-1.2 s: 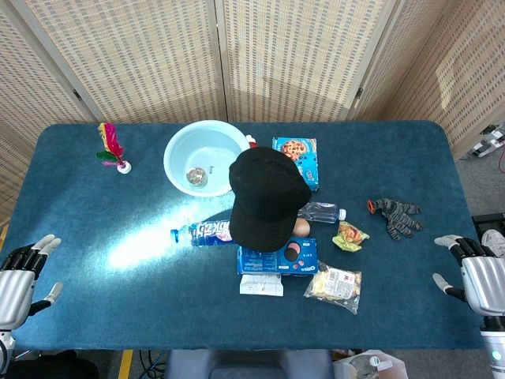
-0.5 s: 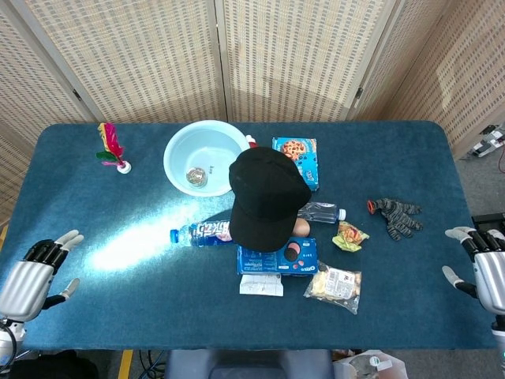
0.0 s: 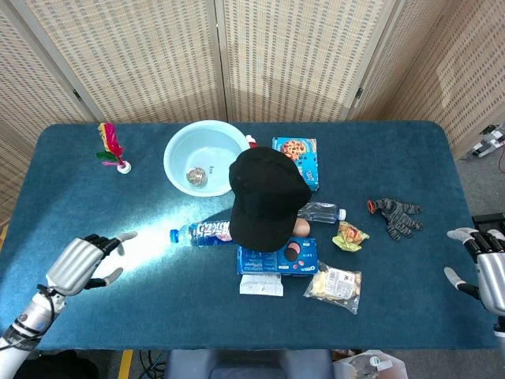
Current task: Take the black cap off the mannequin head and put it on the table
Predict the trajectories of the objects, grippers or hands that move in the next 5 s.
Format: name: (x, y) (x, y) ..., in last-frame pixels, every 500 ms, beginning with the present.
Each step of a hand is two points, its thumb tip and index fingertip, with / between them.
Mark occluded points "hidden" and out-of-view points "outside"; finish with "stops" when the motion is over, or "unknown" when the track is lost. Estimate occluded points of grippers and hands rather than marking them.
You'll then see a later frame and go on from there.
black cap: (267, 197) (267, 197) (267, 197) (267, 197) (267, 197) (267, 197) (267, 197) (267, 196) (264, 195) (261, 190) (261, 175)
left robot hand: (122, 269)/(137, 234) (166, 262)/(181, 239) (195, 256)/(211, 236) (218, 251)/(233, 234) (235, 250)/(251, 233) (249, 250)/(265, 230) (254, 250)/(269, 230) (253, 248)/(264, 231) (246, 244)/(255, 228) (241, 234)/(246, 220) (248, 209)/(250, 198)
right robot hand: (445, 268)/(447, 234) (449, 270)/(452, 235) (452, 272)/(456, 237) (459, 275)/(463, 240) (465, 277)/(470, 242) (471, 279)/(477, 244) (474, 280)/(480, 245) (470, 278)/(477, 244) stops

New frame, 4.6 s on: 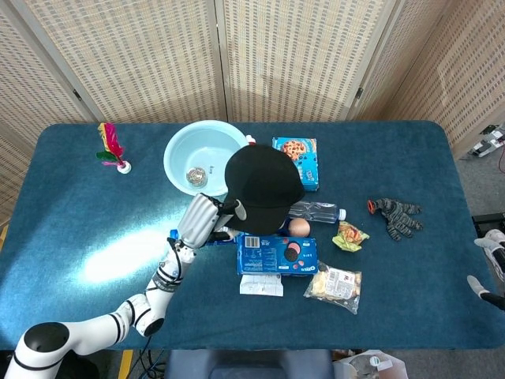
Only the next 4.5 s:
black cap: (261, 189) (260, 171) (238, 137) (186, 147) (151, 173) (146, 197) (149, 207) (146, 218) (144, 223) (144, 223)
left robot hand: (240, 231)/(244, 218) (250, 203)/(251, 193) (233, 162)/(229, 155) (176, 175)/(172, 168) (140, 198)/(136, 191) (140, 226)/(139, 218) (150, 245)/(150, 235) (146, 258)/(151, 233) (124, 264)/(133, 215) (105, 263)/(105, 209)
right robot hand: (468, 276)/(474, 241) (469, 277)/(475, 242) (470, 278)/(477, 242) (464, 278)/(470, 243) (459, 277)/(463, 242) (460, 278)/(464, 243) stops

